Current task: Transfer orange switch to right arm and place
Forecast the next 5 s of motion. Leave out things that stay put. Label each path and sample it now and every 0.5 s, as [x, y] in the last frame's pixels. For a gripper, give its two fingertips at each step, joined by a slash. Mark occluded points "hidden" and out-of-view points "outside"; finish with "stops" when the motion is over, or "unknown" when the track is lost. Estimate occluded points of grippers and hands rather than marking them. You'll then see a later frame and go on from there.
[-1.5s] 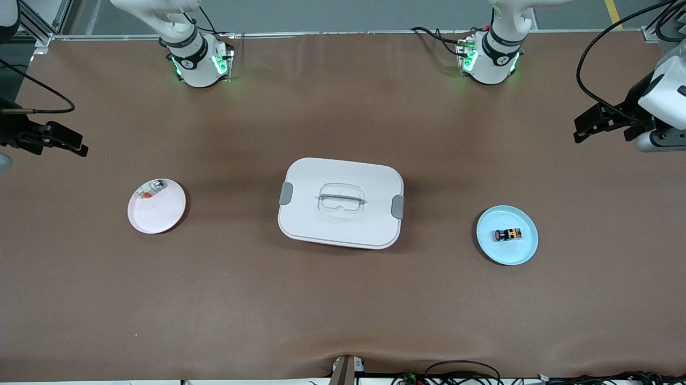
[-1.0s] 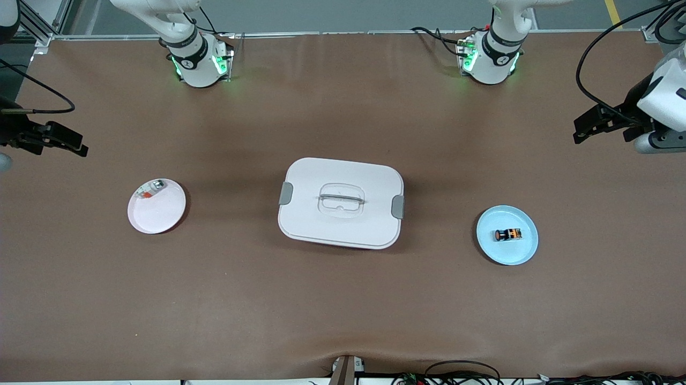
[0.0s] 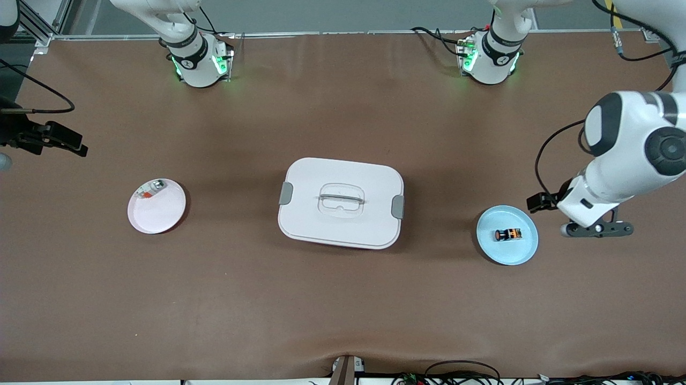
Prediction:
orange and black switch: [508, 234] [508, 234] [508, 234] [508, 234] [508, 234] [508, 234] [508, 222] [488, 210] [448, 201] [405, 187] [361, 171]
robot's left gripper: [533, 210]/[569, 209] [516, 231]/[547, 229] [502, 239]/[531, 238] [499, 240]/[527, 239] [494, 237]/[522, 236] [496, 237]/[517, 236] [502, 227]/[525, 226] [480, 215]/[503, 211] [440, 208]/[459, 197] [390, 197]/[406, 180] [349, 182]/[362, 162]
robot's right gripper: [43, 151]/[85, 152] [43, 151]/[85, 152] [43, 151]/[85, 153] [43, 151]/[85, 153] [43, 151]/[85, 153] [43, 151]/[85, 153] [43, 151]/[85, 152] [53, 142]/[97, 141] [106, 118]/[149, 117] [191, 102]/[230, 103] [272, 99]/[304, 98]

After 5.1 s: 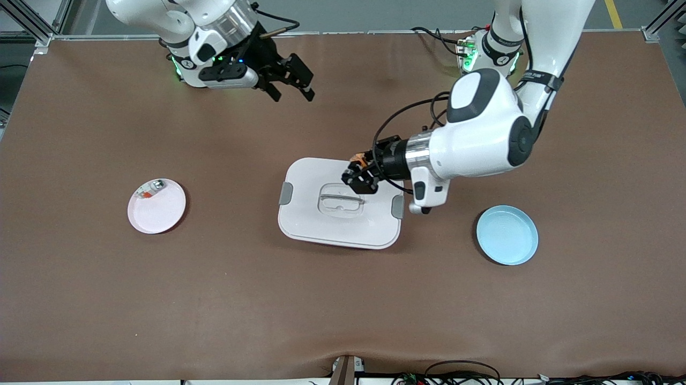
orange and black switch: [355, 169] [340, 160] [327, 153] [325, 152] [323, 151] stops
robot's left gripper: [344, 179]/[358, 158] [324, 169]/[338, 148] [316, 164]/[330, 142] [317, 166]/[330, 144] [314, 164]/[328, 142] [310, 160]/[324, 139] [310, 160]/[324, 139] [310, 160]/[324, 138] [310, 160]/[324, 138] [310, 161]/[324, 138] [310, 166]/[329, 137]
robot's right gripper: [280, 99]/[311, 98] [303, 116]/[329, 120] [318, 135]/[342, 142] [320, 139]/[344, 147] [312, 140]/[338, 144] [297, 143]/[324, 146] [307, 141]/[335, 143] [311, 145]/[337, 147] [321, 148]/[333, 149] stops

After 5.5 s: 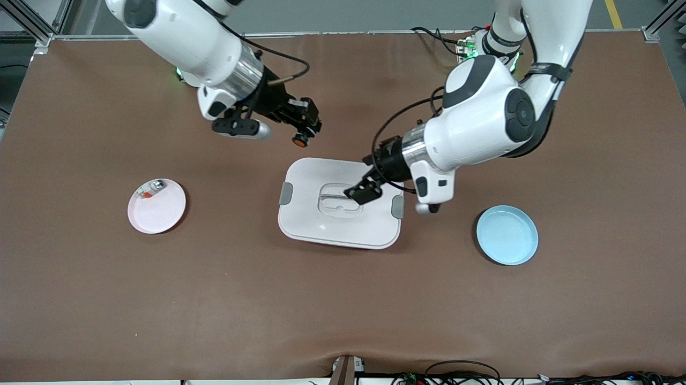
orange and black switch: [303, 135] [253, 136] [204, 137] [159, 141] [143, 162] [130, 175] [142, 185] [154, 195] [161, 201] stops
robot's left gripper: [347, 194]/[364, 164] [402, 223]/[422, 196] [470, 232]/[497, 208] [518, 223]/[550, 201] [559, 198]/[601, 183] [584, 161]/[631, 154] [578, 144]/[626, 139] [577, 141]/[625, 136] [574, 142]/[621, 137] stops
robot's right gripper: [305, 127]/[319, 128] [253, 115]/[269, 111] [186, 116]/[202, 106] [147, 145]/[159, 131] [130, 170]/[138, 156] [119, 184]/[125, 171] [131, 194]/[136, 182] [145, 201]/[149, 190] [155, 210]/[159, 199] stops

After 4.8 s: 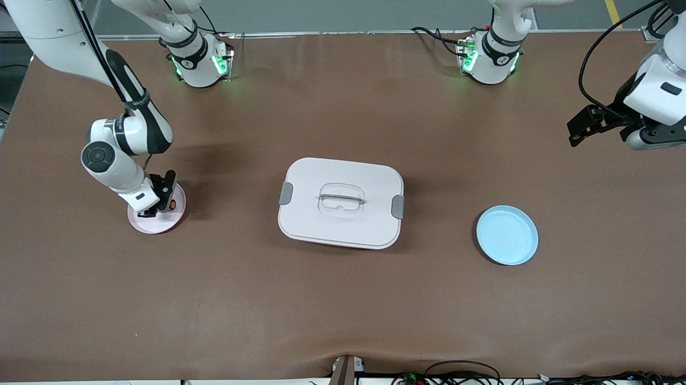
robot's left gripper: [573, 143]/[620, 138] [571, 144]/[618, 139] [571, 144]/[618, 139] [571, 144]/[618, 139] [571, 144]/[618, 139] [571, 144]/[618, 139] [571, 144]/[618, 139] [571, 144]/[618, 139] [567, 143]/[612, 139] [564, 140]/[610, 137] [561, 137]/[606, 135]
robot's right gripper: [158, 211]/[161, 200] [156, 213]/[161, 199] [143, 218]/[152, 192] [126, 205]/[150, 186] [123, 196]/[154, 192] [105, 181]/[140, 179] [71, 183]/[112, 181] [43, 161]/[88, 160] [30, 134]/[76, 133] [32, 134]/[77, 133] [26, 127]/[72, 127]

